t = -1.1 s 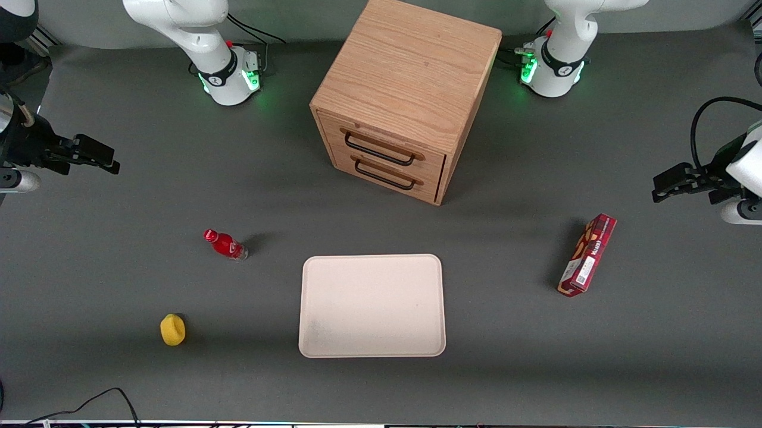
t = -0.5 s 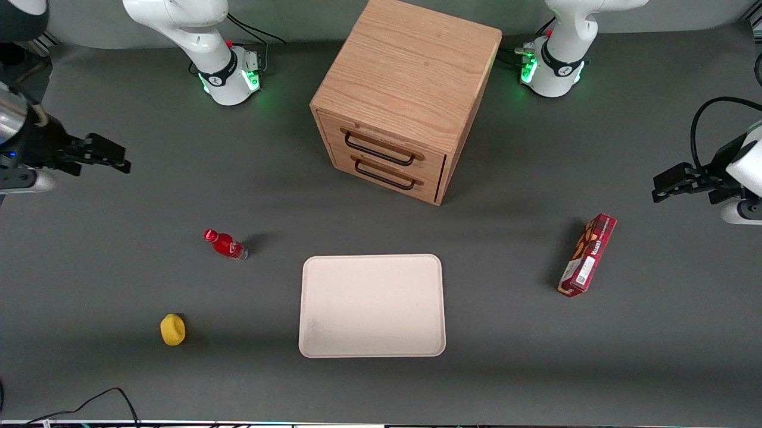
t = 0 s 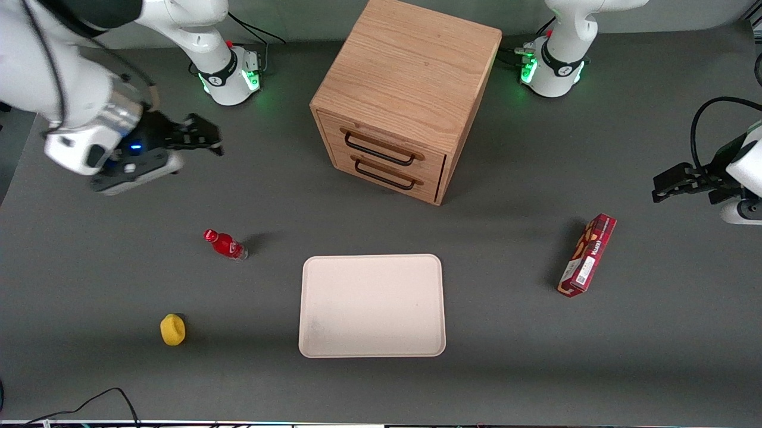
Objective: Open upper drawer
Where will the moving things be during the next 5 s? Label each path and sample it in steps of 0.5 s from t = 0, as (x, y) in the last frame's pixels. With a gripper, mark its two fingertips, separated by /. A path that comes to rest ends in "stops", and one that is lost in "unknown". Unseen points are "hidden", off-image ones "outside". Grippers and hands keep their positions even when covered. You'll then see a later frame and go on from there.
wooden upper drawer with black handle: (401, 101) (401, 101) (401, 101) (401, 101) (401, 101) (401, 101) (399, 105) (392, 121) (384, 137) (375, 156) (366, 176)
gripper: (174, 169)/(216, 153) (282, 163)/(315, 133) (325, 177)/(347, 141) (349, 181)/(368, 145) (362, 183)/(378, 148) (362, 183)/(377, 148) (365, 189)/(380, 155) (357, 205)/(372, 172) (343, 227)/(359, 193) (329, 255)/(346, 221) (317, 270)/(335, 235)

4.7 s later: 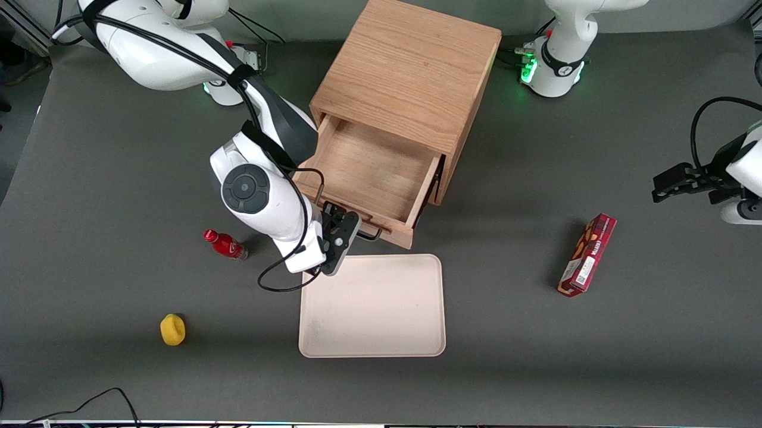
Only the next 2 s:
wooden upper drawer with black handle: (370, 166) (363, 184) stops
gripper: (324, 263)/(342, 228) (306, 279)/(324, 244) (304, 280)/(323, 245) (287, 280)/(309, 242) (140, 208)/(182, 186)

